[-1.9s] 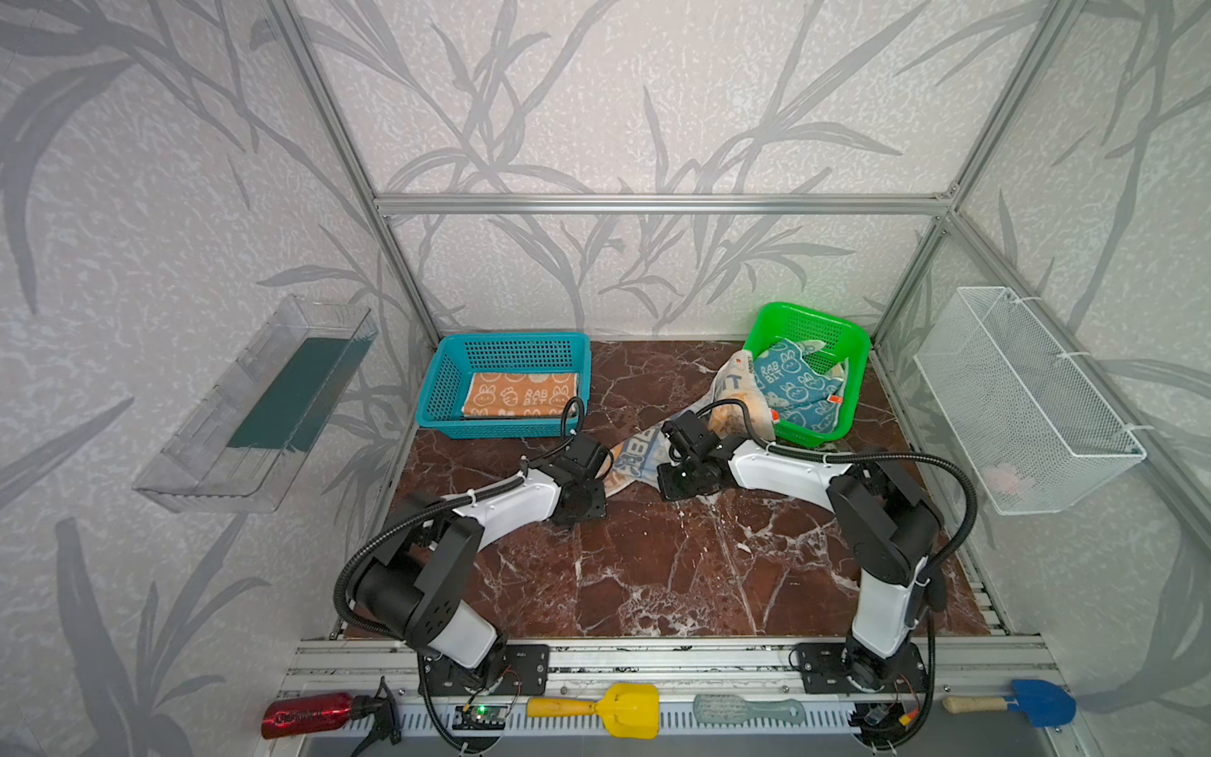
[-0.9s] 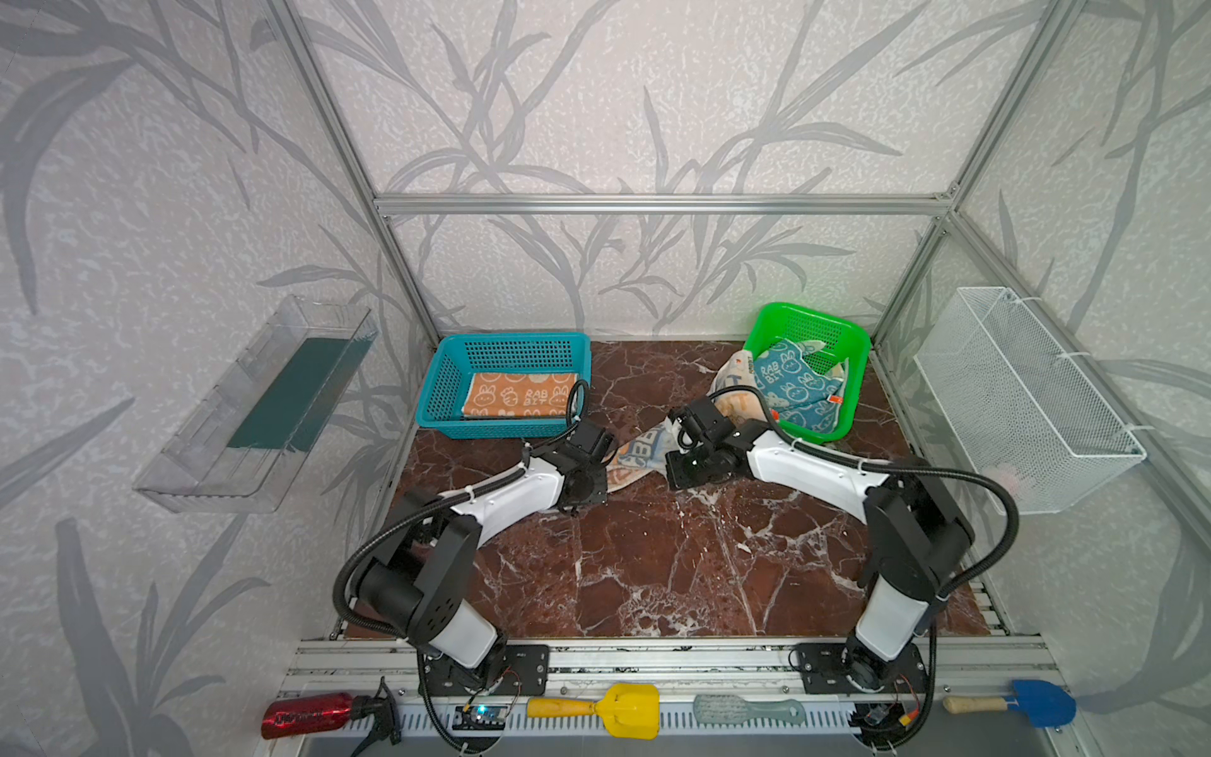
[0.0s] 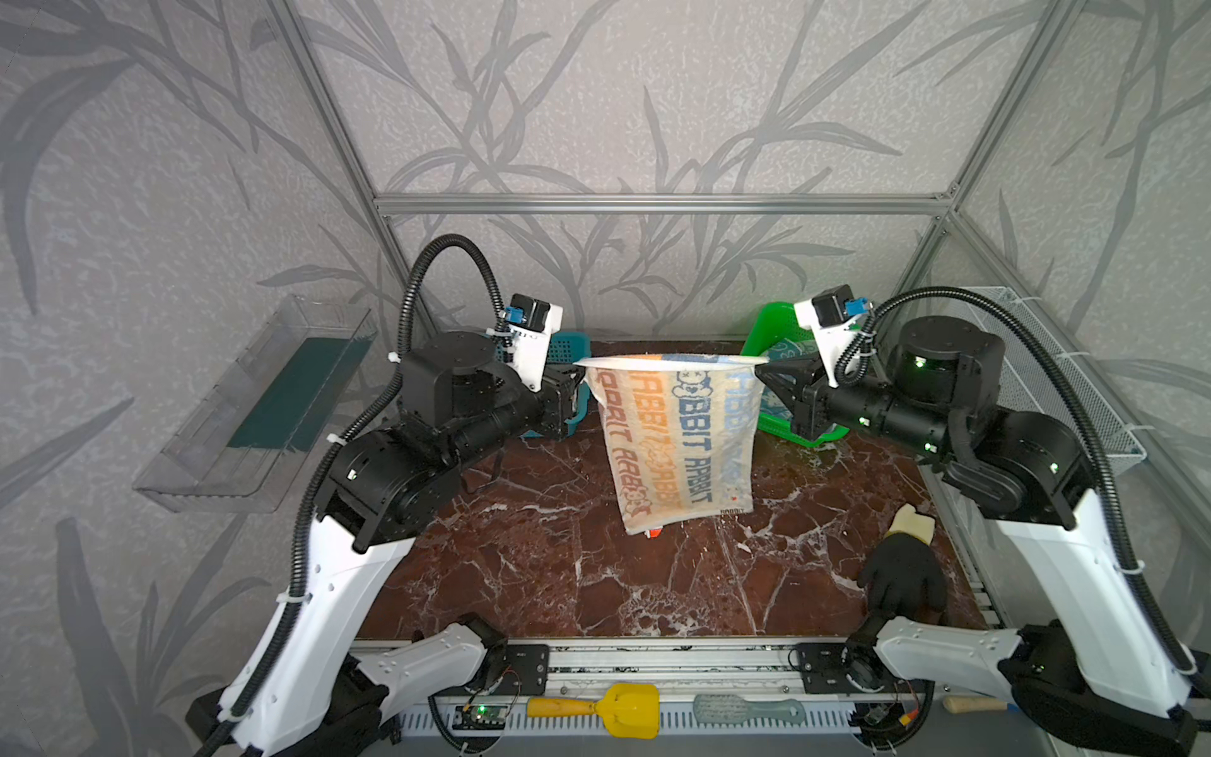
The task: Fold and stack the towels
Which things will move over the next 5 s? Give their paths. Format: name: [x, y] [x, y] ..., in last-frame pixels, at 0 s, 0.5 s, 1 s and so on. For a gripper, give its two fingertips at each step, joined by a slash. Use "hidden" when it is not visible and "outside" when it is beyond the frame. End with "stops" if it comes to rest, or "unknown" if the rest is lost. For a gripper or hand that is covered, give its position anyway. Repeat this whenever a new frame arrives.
striped RABBIT towel: [675, 437] [683, 469] [674, 463] [672, 473] [675, 492] [668, 477] [660, 462] [663, 466] stops
robot's left gripper: [579, 368]/[582, 369] [598, 375]/[600, 375] [603, 348]/[605, 349] [614, 411]/[616, 412] [619, 501]/[621, 501] [613, 498]/[614, 499] [608, 435]/[610, 436] [605, 482]/[607, 483] [604, 496]/[606, 496] [606, 490]/[608, 490] [610, 510]/[611, 511]
robot's right gripper: [760, 367]/[762, 366] [739, 368]/[742, 367] [716, 372]/[718, 372] [725, 419]/[727, 420] [730, 488]/[733, 488] [720, 491]/[722, 492] [708, 453]/[710, 454] [722, 485]/[724, 485] [716, 502]/[718, 502] [722, 494]/[725, 494] [725, 509]/[728, 509]

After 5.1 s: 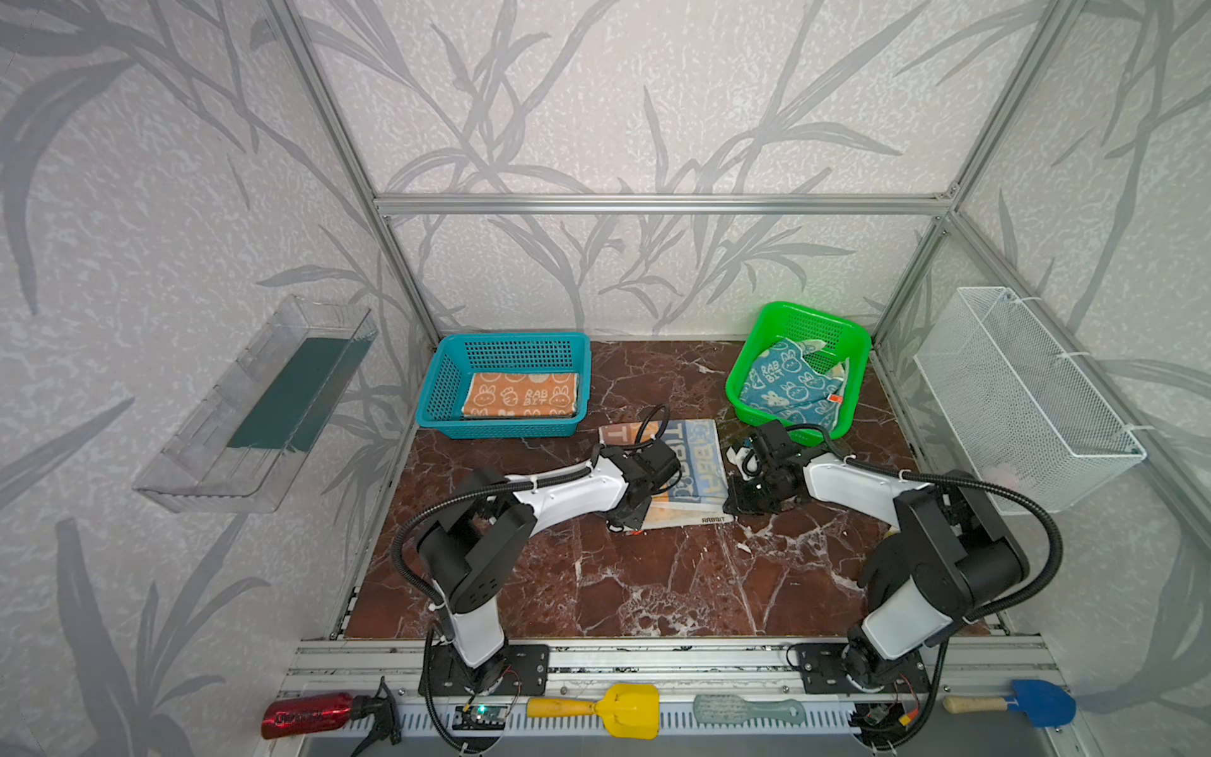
robot's left gripper: [611, 512]/[613, 513] [600, 510]/[615, 516] [594, 486]/[632, 496] [612, 474]/[659, 470] [609, 499]/[652, 487] [628, 478]/[670, 465] [631, 491]/[671, 477] stops
robot's right gripper: [726, 510]/[729, 510] [724, 512]/[733, 512] [721, 505]/[746, 506] [693, 492]/[724, 501] [696, 503]/[727, 514] [710, 497]/[742, 505] [717, 510]/[740, 516] [726, 512]/[736, 514] [733, 509]/[740, 510] [734, 509]/[736, 509] [741, 518]/[743, 519]

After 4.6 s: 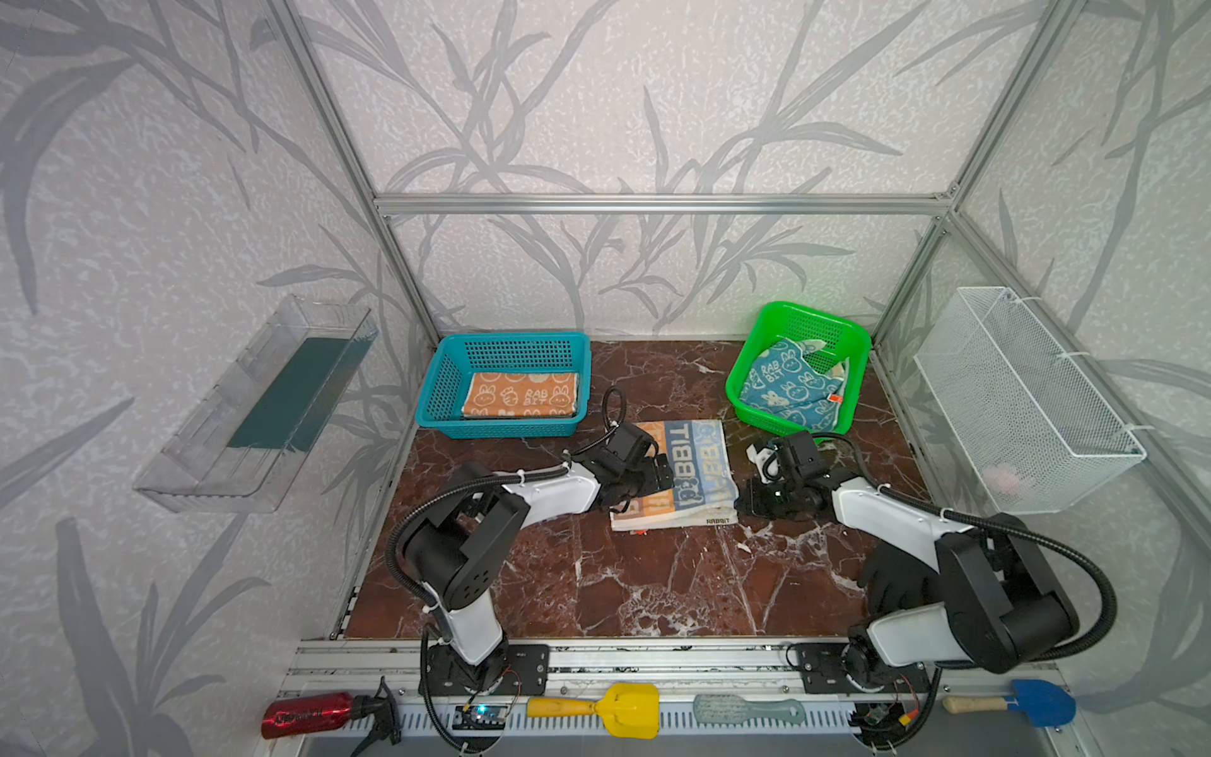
striped RABBIT towel: [670, 477] [670, 478] [670, 479] [669, 479] [669, 481] [675, 485] [674, 486] [673, 504] [672, 524] stops
robot's left gripper: [630, 489]/[670, 475] [630, 489]/[671, 476] [626, 489]/[668, 479] [624, 508]/[665, 494] [613, 522]/[654, 507] [609, 480]/[653, 472] [634, 456]/[675, 447] [626, 491]/[666, 481] [615, 473]/[658, 463] stops
robot's right gripper: [736, 506]/[738, 507] [741, 525]/[744, 526] [731, 507]/[750, 510] [702, 481]/[721, 489] [699, 482]/[722, 492] [694, 450]/[728, 457] [678, 429]/[709, 442] [677, 444]/[710, 454] [682, 449]/[715, 459] stops

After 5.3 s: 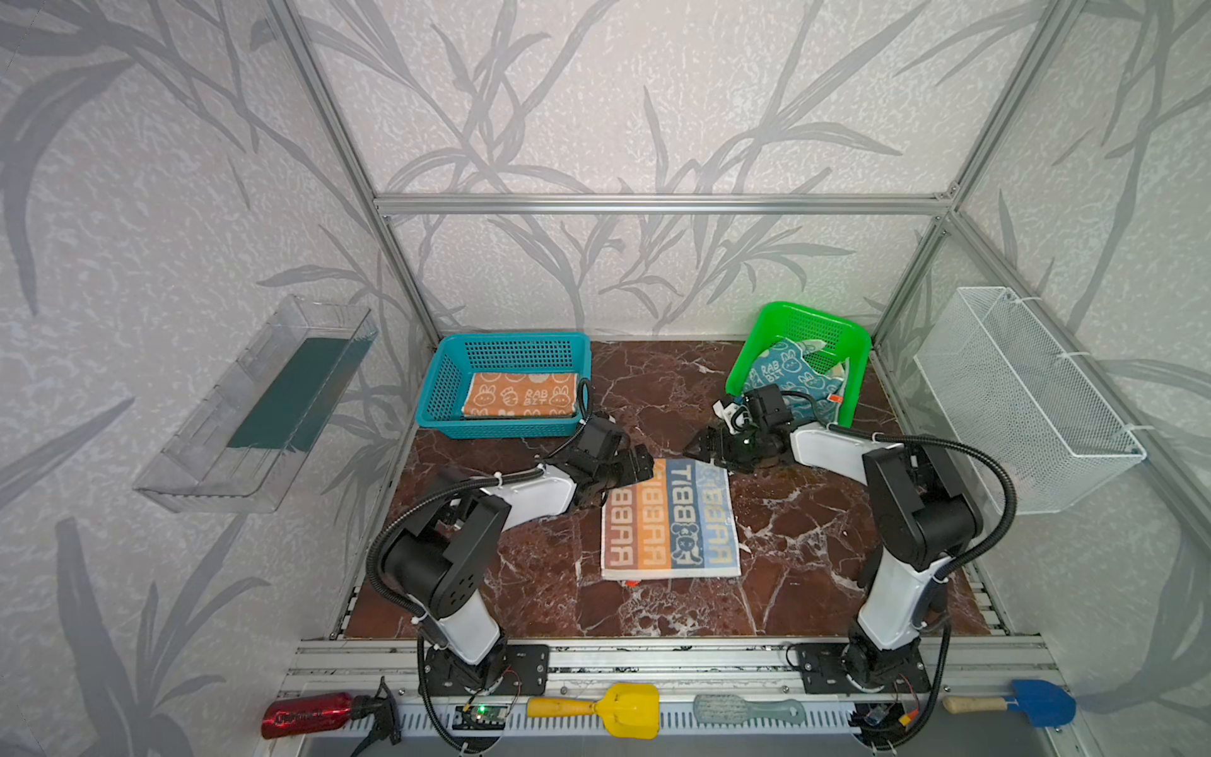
striped RABBIT towel: [670, 519] [670, 519] [670, 519] [670, 519] [670, 519] [670, 519] [670, 519] [669, 515] [667, 496] [664, 491] [663, 505]
robot's left gripper: [613, 473]/[652, 462] [595, 451]/[639, 447] [599, 460]/[643, 458] [600, 463]/[644, 461] [595, 472]/[636, 472] [598, 464]/[628, 464] [606, 462]/[621, 462] [608, 464]/[613, 464] [612, 443]/[613, 443] [606, 428]/[608, 428] [600, 472]/[602, 472]
robot's right gripper: [684, 453]/[714, 462] [704, 454]/[742, 458] [712, 457]/[738, 460] [714, 460]/[725, 460] [718, 461]/[721, 461] [719, 461]/[721, 461] [719, 461]/[721, 462] [719, 461]/[721, 461] [718, 443]/[721, 443] [725, 439]/[727, 439] [725, 489]/[727, 489]

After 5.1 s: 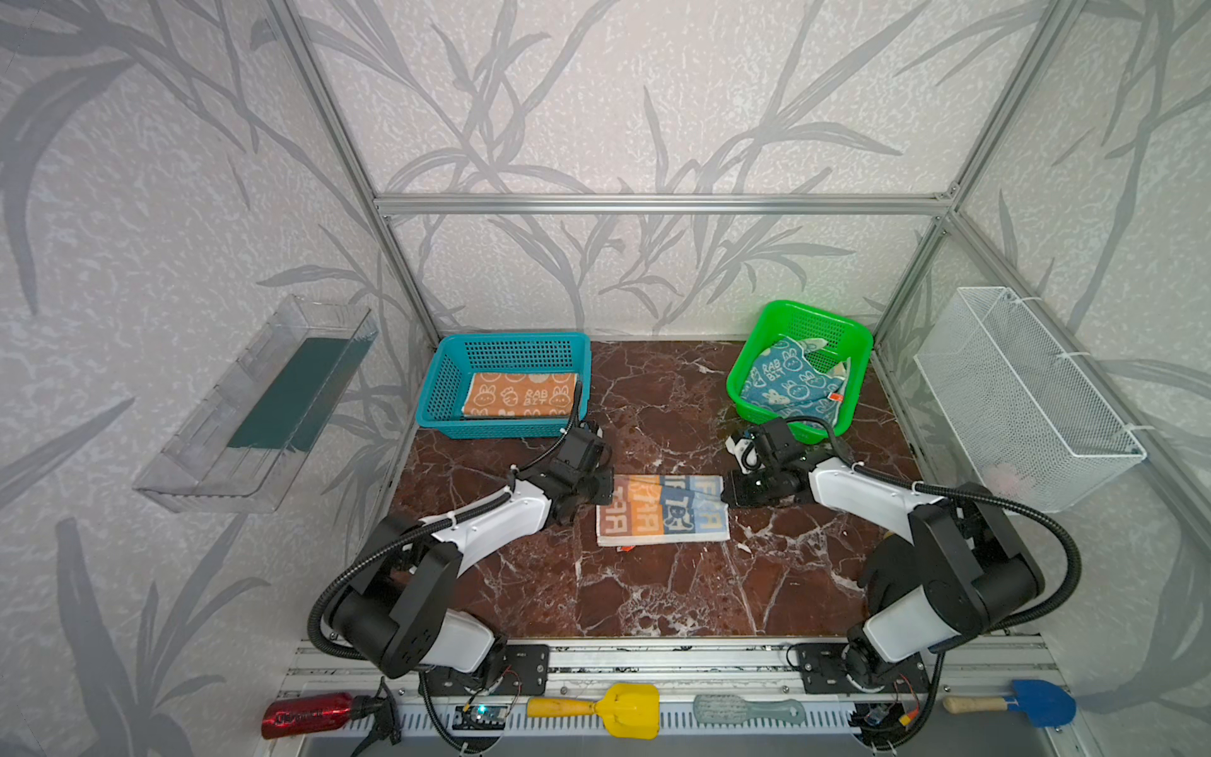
robot's left gripper: [599, 481]/[601, 481] [603, 480]/[605, 480] [605, 447]/[606, 447] [605, 494]/[607, 494] [603, 489]/[604, 489] [602, 493]/[603, 493] [604, 500]/[606, 500] [597, 491]/[626, 492] [609, 484]/[648, 474] [618, 510]/[651, 492] [597, 480]/[638, 466]
robot's right gripper: [724, 498]/[726, 498] [717, 486]/[718, 486] [718, 459]/[720, 459] [721, 470]/[723, 470] [723, 474]/[725, 474] [722, 482]/[724, 482] [720, 484]/[722, 484] [712, 480]/[731, 481] [690, 463]/[722, 471] [687, 478]/[717, 491] [692, 450]/[727, 456]

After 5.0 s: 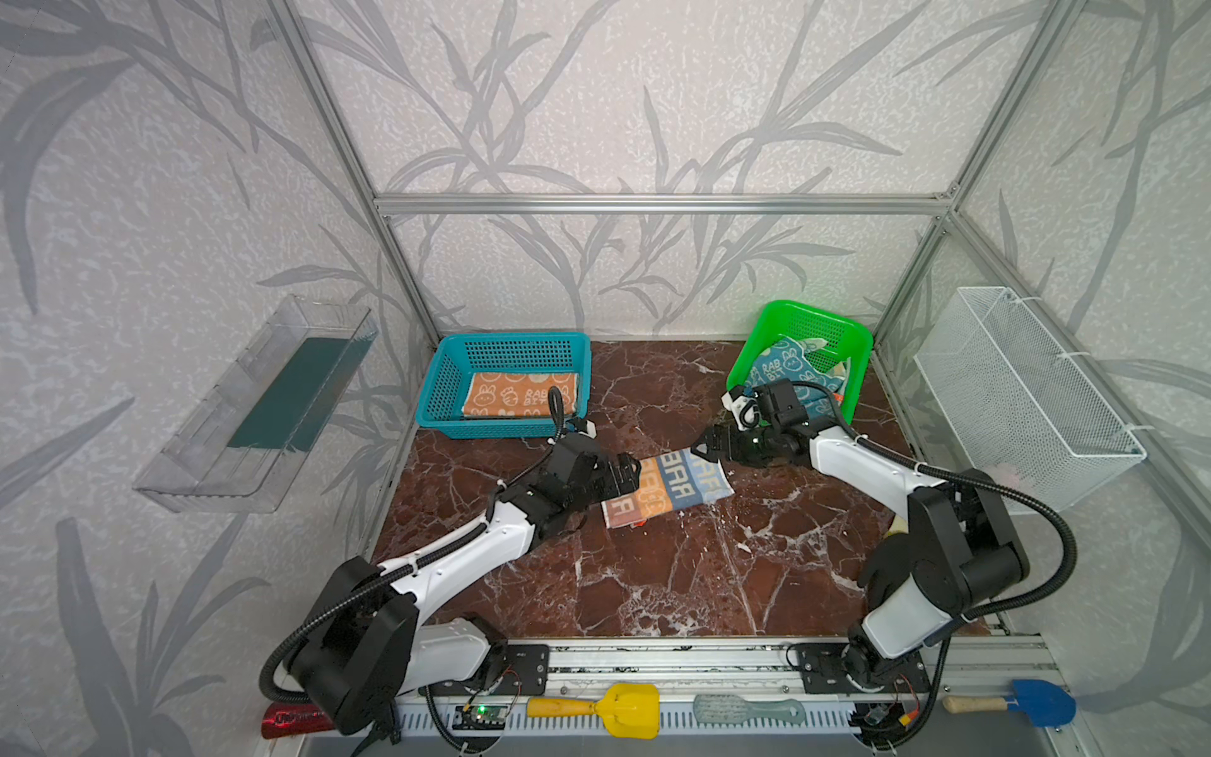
striped RABBIT towel: [666, 486] [666, 484] [666, 483] [666, 481] [657, 447] [626, 400] [573, 373] [567, 371] [559, 373] [550, 376] [543, 381]
robot's left gripper: [597, 480]/[638, 466] [590, 511]/[633, 500] [613, 498]/[644, 490] [623, 499]/[626, 499] [627, 430]/[630, 431] [605, 369]/[608, 371] [550, 353]/[553, 354] [529, 358]/[532, 359] [514, 366]/[517, 367] [511, 375]/[514, 376] [504, 377]/[506, 378]
robot's right gripper: [692, 450]/[727, 456] [696, 474]/[734, 475] [677, 471]/[714, 475] [673, 467]/[709, 474] [676, 452]/[711, 458] [666, 410]/[699, 416] [649, 406]/[682, 409] [632, 400]/[664, 399] stops

